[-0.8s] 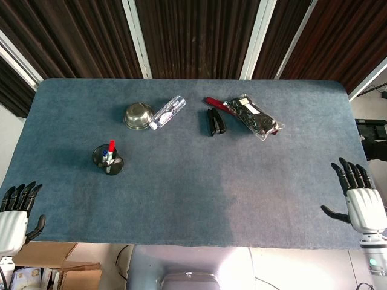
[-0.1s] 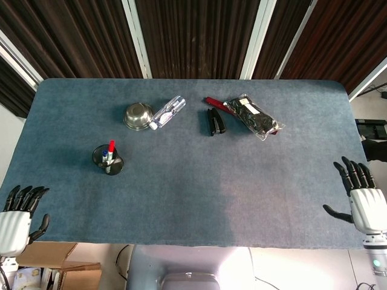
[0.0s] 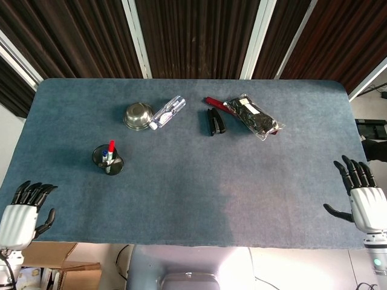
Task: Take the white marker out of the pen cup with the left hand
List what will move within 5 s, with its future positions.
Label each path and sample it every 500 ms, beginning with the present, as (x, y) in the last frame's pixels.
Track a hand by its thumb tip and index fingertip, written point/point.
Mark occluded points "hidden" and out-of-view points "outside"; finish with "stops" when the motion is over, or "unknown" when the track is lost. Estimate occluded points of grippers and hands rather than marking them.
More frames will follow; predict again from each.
white marker with black cap: (109, 163) (109, 163) (109, 163) (109, 163) (108, 163) (110, 162) (137, 161) hidden (169, 169) stops
left robot hand: (53, 209)/(57, 187) (99, 179)/(99, 164) (103, 173)/(106, 161) (103, 168)/(105, 160) (103, 165)/(104, 159) (106, 165)/(106, 160) (132, 164)/(134, 158) (157, 155)/(159, 149) (161, 168)/(167, 142) (95, 187)/(93, 154) (45, 198)/(36, 163)
right robot hand: (323, 204)/(334, 161) (334, 199)/(347, 155) (336, 201)/(349, 157) (335, 202)/(349, 157) (335, 202)/(349, 158) (334, 201)/(347, 157) (331, 200)/(342, 156) (331, 200)/(343, 156) (332, 199)/(345, 155) (326, 202)/(336, 158) (321, 205)/(329, 160)

